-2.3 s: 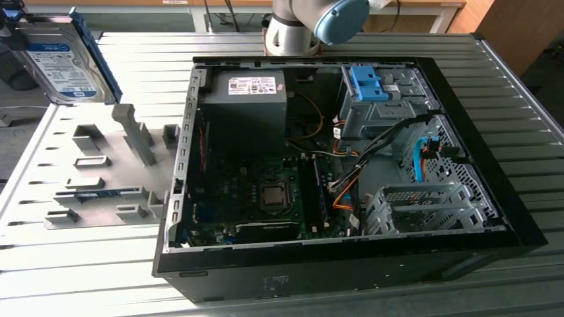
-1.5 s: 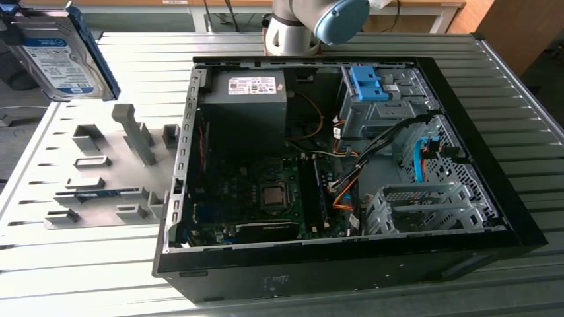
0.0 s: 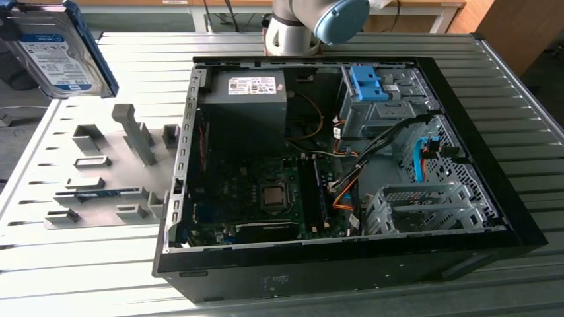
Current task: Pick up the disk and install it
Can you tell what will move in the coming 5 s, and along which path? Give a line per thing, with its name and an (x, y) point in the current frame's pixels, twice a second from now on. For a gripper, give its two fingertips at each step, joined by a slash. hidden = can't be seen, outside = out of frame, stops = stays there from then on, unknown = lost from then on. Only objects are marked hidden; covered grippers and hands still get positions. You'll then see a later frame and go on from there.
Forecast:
hard disk in blue caddy: (58, 51) (57, 50) (55, 47) (53, 44) (52, 42) (50, 39) (48, 35) (46, 31) (44, 27) (41, 24) (39, 20)
robot gripper: (12, 38)/(17, 27) (11, 36)/(15, 26) (8, 33)/(13, 23) (6, 30)/(11, 19) (5, 28)/(9, 17) (3, 24)/(7, 14) (0, 18)/(4, 9) outside outside outside outside

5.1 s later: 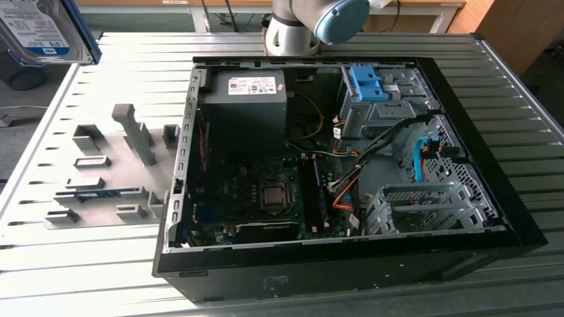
hard disk in blue caddy: (39, 19) (37, 16) (34, 12) (35, 12) (37, 12) (41, 12) (46, 12) (53, 12) (57, 12) stops

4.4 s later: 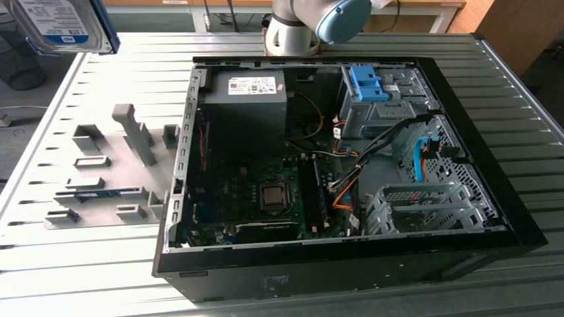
hard disk in blue caddy: (60, 11) (58, 9) (56, 8) (54, 11) (62, 12) (73, 12) (82, 12) (90, 12) (98, 12) (105, 12) (112, 12)

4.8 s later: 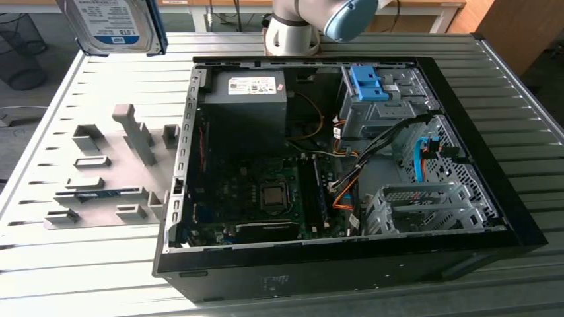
hard disk in blue caddy: (110, 12) (116, 12) (121, 12) (126, 12) (132, 12) (136, 12) (140, 12) (144, 12) (148, 12) (152, 12) (155, 12)

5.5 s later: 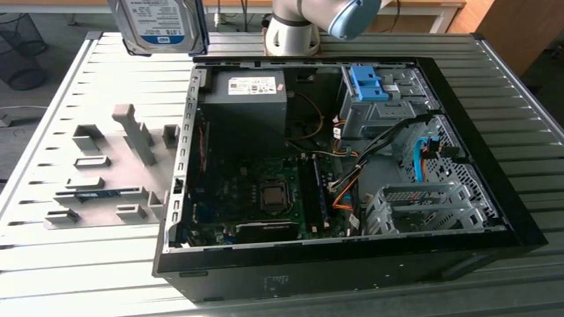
hard disk in blue caddy: (158, 12) (161, 12) (164, 12) (166, 12) (169, 12) (172, 12) (175, 12) (178, 12) (181, 12) (184, 12) (187, 12)

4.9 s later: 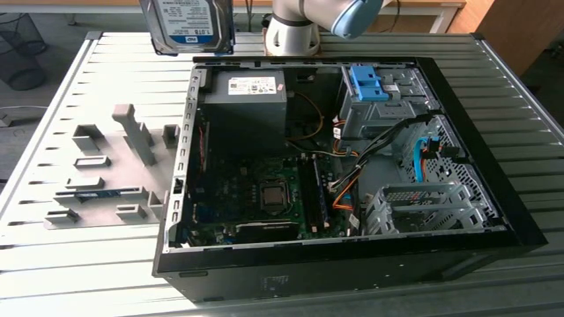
hard disk in blue caddy: (187, 12) (189, 12) (192, 12) (194, 12) (196, 12) (199, 12) (201, 12) (204, 12) (207, 12) (209, 12) (211, 12)

